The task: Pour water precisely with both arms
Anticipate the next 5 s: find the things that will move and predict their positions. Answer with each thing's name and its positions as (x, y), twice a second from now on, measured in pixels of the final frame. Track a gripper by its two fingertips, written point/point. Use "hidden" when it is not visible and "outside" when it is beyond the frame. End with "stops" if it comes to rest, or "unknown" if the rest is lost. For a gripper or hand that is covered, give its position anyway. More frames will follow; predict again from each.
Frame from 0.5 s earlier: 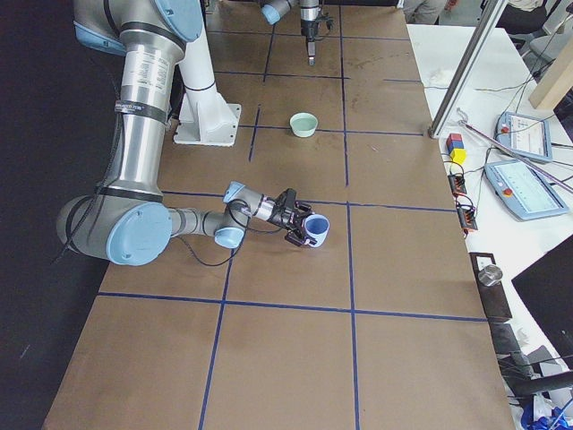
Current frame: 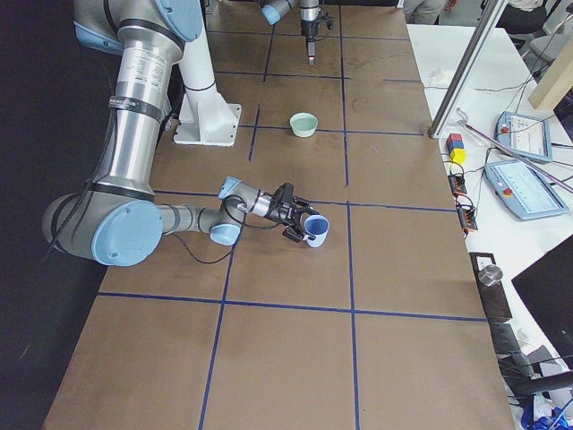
pale green bowl: (304, 125) (304, 125) (304, 125) (304, 125) (304, 125) (304, 125) (304, 125) (307, 118) (311, 111) (313, 96) (314, 78)
robot's left gripper: (311, 61)/(313, 67) (311, 61)/(313, 68) (311, 66)/(312, 73) (307, 83)/(308, 92) (302, 101)/(305, 111) (299, 110)/(301, 118) (299, 114)/(301, 120) (300, 117)/(301, 119) (309, 109)/(309, 110) (314, 87)/(314, 87) (317, 69)/(317, 69)
robot's right gripper: (319, 217)/(316, 238) (319, 209)/(316, 230) (323, 206)/(321, 227) (331, 206)/(331, 227) (333, 214)/(338, 235) (333, 223)/(342, 247) (325, 229)/(339, 255) (325, 229)/(339, 255) (323, 231)/(337, 258) (318, 235)/(331, 263) (316, 235)/(329, 263)

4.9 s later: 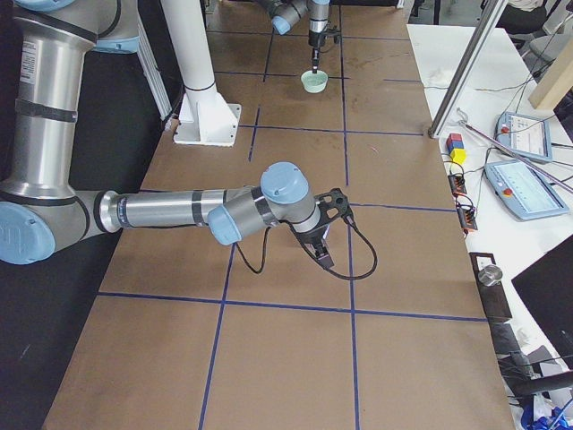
pale green bowl: (314, 82) (315, 70) (316, 58) (316, 50) (314, 51) stops
robot's left gripper: (316, 74)/(316, 74) (319, 57)/(319, 58) (321, 46)/(321, 46) (320, 45)/(320, 45) (318, 46)/(318, 47) (317, 45)/(316, 46) (322, 38)/(320, 41) (334, 13)/(332, 18) outside outside outside
robot's right gripper: (316, 235)/(329, 263) (316, 235)/(328, 263) (315, 236)/(328, 263) (314, 235)/(327, 263) (313, 233)/(326, 260) (313, 232)/(327, 260) (313, 234)/(326, 261) (303, 244)/(314, 273) (299, 249)/(309, 279) (291, 257)/(299, 287) (284, 263)/(291, 293)

